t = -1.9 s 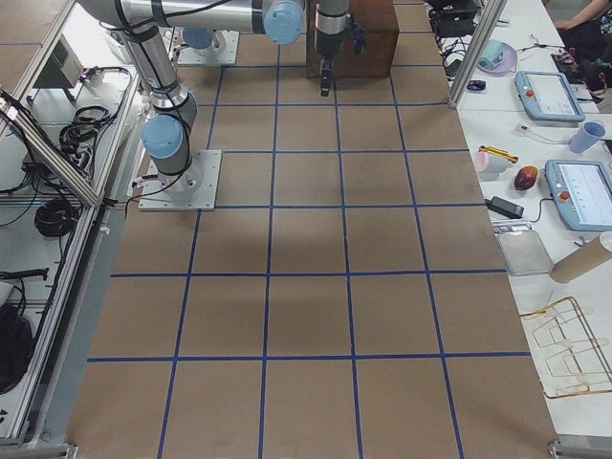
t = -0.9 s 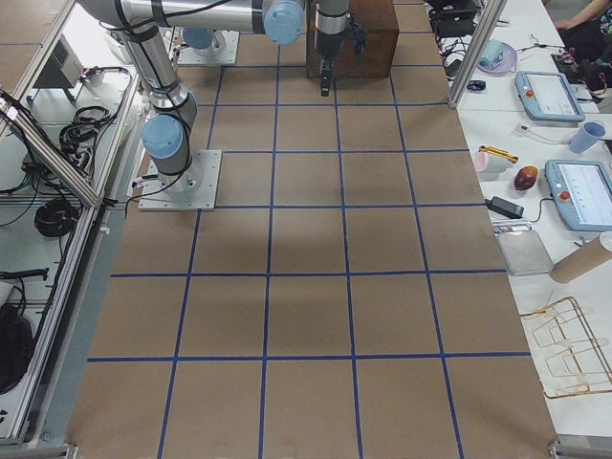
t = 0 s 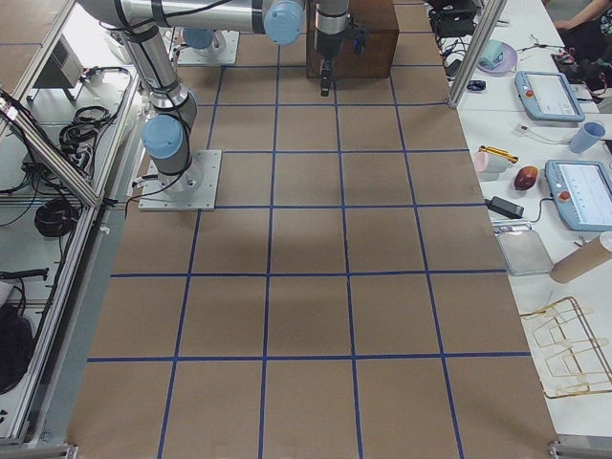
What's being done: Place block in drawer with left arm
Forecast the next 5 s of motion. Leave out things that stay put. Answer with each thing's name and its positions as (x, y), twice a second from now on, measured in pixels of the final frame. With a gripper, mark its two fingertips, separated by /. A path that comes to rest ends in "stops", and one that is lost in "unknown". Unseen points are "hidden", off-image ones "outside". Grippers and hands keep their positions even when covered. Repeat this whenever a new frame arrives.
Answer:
robot's left gripper: outside outside outside outside outside outside outside (339, 6)/(341, 6) (337, 10)/(339, 10) stops

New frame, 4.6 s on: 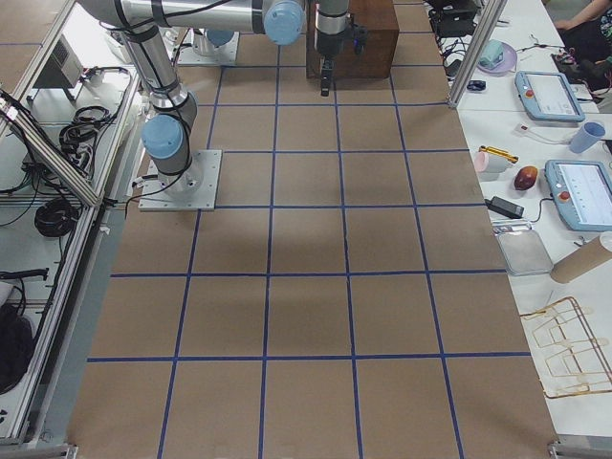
robot's left gripper: (336, 11)/(338, 12) (335, 9)/(337, 10) (334, 6)/(336, 8) (334, 4)/(335, 6) (333, 1)/(335, 3) (333, 1)/(335, 3) (333, 0)/(335, 3) outside/(334, 3) stops

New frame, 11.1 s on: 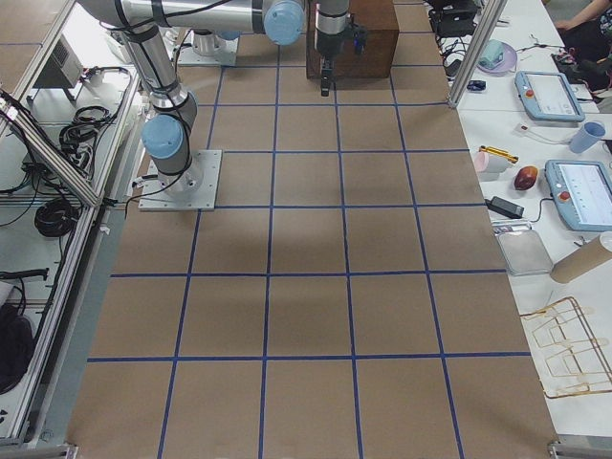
robot's left gripper: outside outside outside outside outside outside outside/(336, 3) outside/(338, 2) outside outside outside

